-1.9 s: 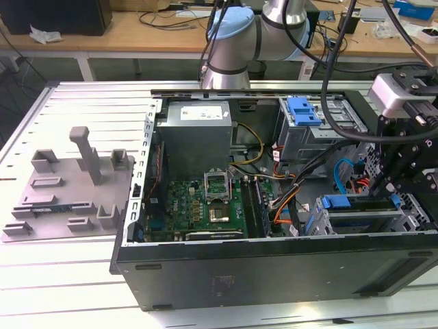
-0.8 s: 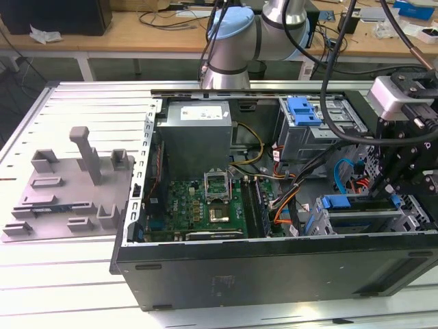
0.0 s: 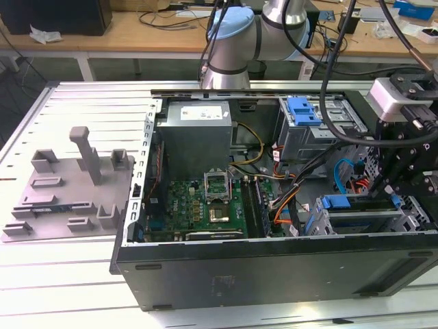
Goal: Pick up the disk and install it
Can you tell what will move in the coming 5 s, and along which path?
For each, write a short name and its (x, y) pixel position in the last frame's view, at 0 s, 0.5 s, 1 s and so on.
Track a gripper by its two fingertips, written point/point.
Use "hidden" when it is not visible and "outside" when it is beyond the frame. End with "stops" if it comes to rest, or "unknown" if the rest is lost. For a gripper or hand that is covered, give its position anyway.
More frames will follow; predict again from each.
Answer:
gripper: (378, 192)/(380, 196) (377, 193)/(379, 197) (377, 194)/(379, 198) (377, 194)/(379, 198) (377, 194)/(379, 198) (374, 189)/(381, 201) (374, 185)/(381, 197) (375, 180)/(382, 191) (376, 174)/(383, 185) (375, 168)/(383, 179) (376, 166)/(384, 176)

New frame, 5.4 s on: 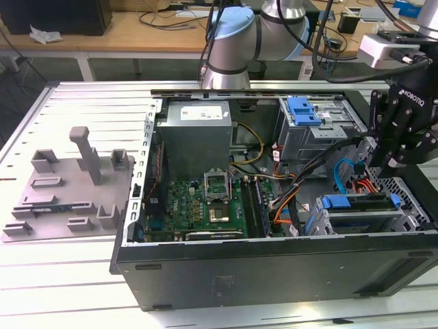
gripper: (377, 166)/(385, 176) (377, 166)/(385, 175) (377, 166)/(385, 176) (377, 166)/(385, 176) (377, 167)/(385, 176) (377, 167)/(386, 176) (377, 166)/(385, 175) (377, 163)/(386, 170) (373, 159)/(382, 166) (368, 159)/(377, 166) (363, 159)/(371, 165)

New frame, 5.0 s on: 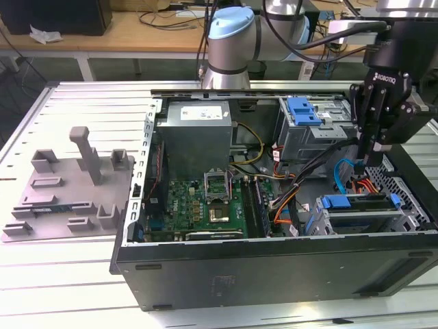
gripper: (363, 159)/(371, 165) (360, 159)/(369, 166) (360, 160)/(368, 166) (359, 161)/(368, 167) (359, 162)/(368, 169) (359, 164)/(367, 171) (357, 164)/(365, 171) stops

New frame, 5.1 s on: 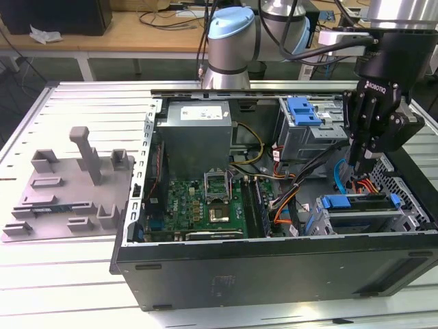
gripper: (356, 165)/(364, 172) (358, 167)/(361, 169) (358, 167)/(361, 169) (358, 167)/(361, 170) (358, 168)/(361, 170) (359, 169)/(361, 171) (359, 171)/(361, 173) stops

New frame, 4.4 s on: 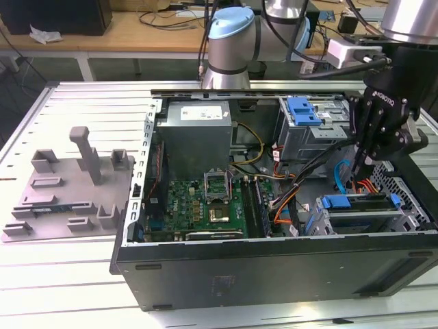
gripper: (360, 172)/(362, 175) (361, 172)/(363, 175) (363, 174)/(365, 176) (364, 175)/(366, 178) (365, 177)/(367, 180) (366, 179)/(368, 182) (367, 180)/(369, 183) stops

